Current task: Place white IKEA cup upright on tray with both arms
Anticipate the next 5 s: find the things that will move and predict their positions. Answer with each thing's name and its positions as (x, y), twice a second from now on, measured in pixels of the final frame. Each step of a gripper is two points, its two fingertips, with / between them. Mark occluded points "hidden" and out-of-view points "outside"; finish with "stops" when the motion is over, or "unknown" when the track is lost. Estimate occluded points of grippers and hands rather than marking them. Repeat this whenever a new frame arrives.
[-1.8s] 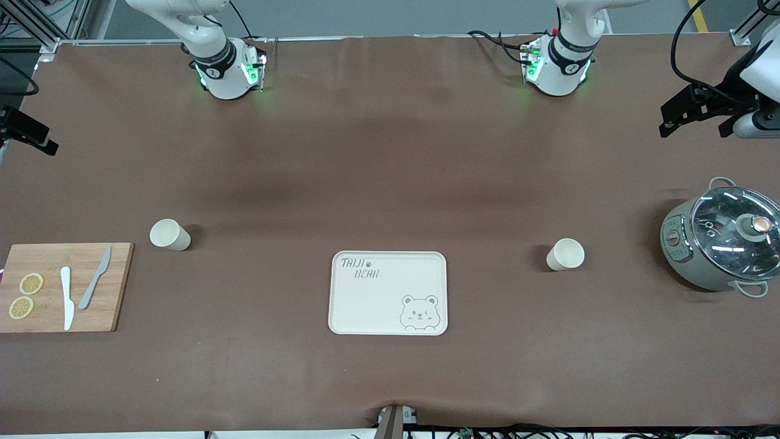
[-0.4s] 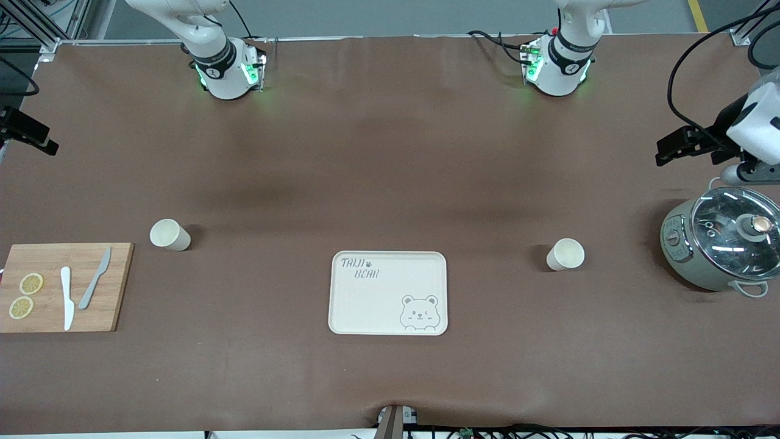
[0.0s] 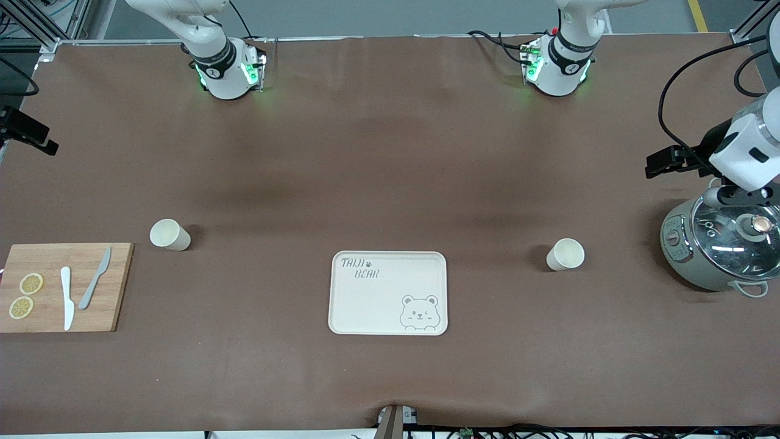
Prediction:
white cup: (565, 255) (565, 255) (565, 255) (565, 255) (565, 255) (565, 255) (542, 256) (512, 258) (479, 258) (445, 256) (432, 266)
robot's left gripper: (649, 174)/(697, 173) (638, 198)/(684, 197) (610, 232)/(650, 232) (586, 242)/(622, 242) (576, 251)/(601, 251) (575, 254)/(584, 254) (575, 264)/(576, 264) (541, 262)/(542, 262) (489, 259)/(490, 259) (455, 252)/(456, 252) (442, 265)/(443, 264)
robot's right gripper: (4, 146)/(54, 151) (4, 146)/(54, 151) (4, 146)/(55, 151) (4, 147)/(55, 151) (4, 147)/(55, 151) (4, 147)/(55, 151) (5, 155)/(55, 159) (32, 180)/(78, 185) (52, 196)/(89, 204) (57, 208)/(92, 216) (75, 217)/(109, 225)

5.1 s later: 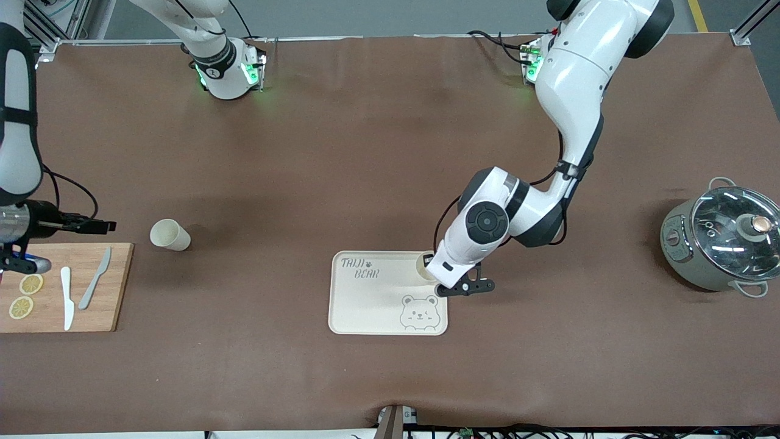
white cup: (169, 235) (169, 235) (169, 235) (169, 235) (172, 233) (178, 232) (221, 238) (279, 247) (323, 257) (341, 267) (347, 271)
robot's left gripper: (442, 266)/(443, 266) (435, 271)/(448, 270) (455, 284)/(492, 278) (534, 271)/(576, 264) (631, 246)/(677, 236) (684, 198)/(736, 192) (664, 150)/(716, 145) (666, 147)/(718, 142) (667, 147)/(720, 142) (660, 145)/(713, 141) (661, 139)/(714, 135)
robot's right gripper: (78, 218)/(112, 226) (113, 231)/(142, 239) (131, 222)/(159, 230) (149, 220)/(164, 225) (156, 223)/(162, 225) (161, 223)/(161, 223) (204, 229)/(205, 229) (272, 236)/(273, 236) (318, 247)/(319, 247) (337, 257)/(338, 257) (344, 257)/(346, 261)

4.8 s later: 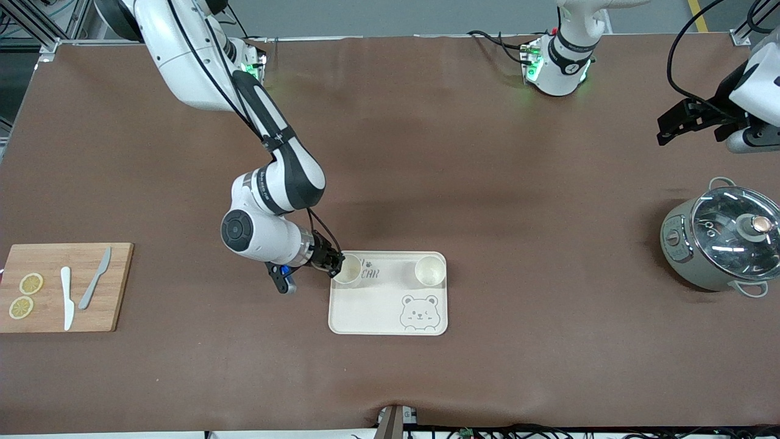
robot's right gripper: (342, 258)/(342, 258) (340, 254)/(350, 269) (326, 258)/(341, 286) (270, 249)/(286, 282) (183, 227)/(202, 260) (100, 195)/(126, 220) (45, 155)/(88, 165) (56, 158)/(100, 163) (38, 161)/(87, 164) stops

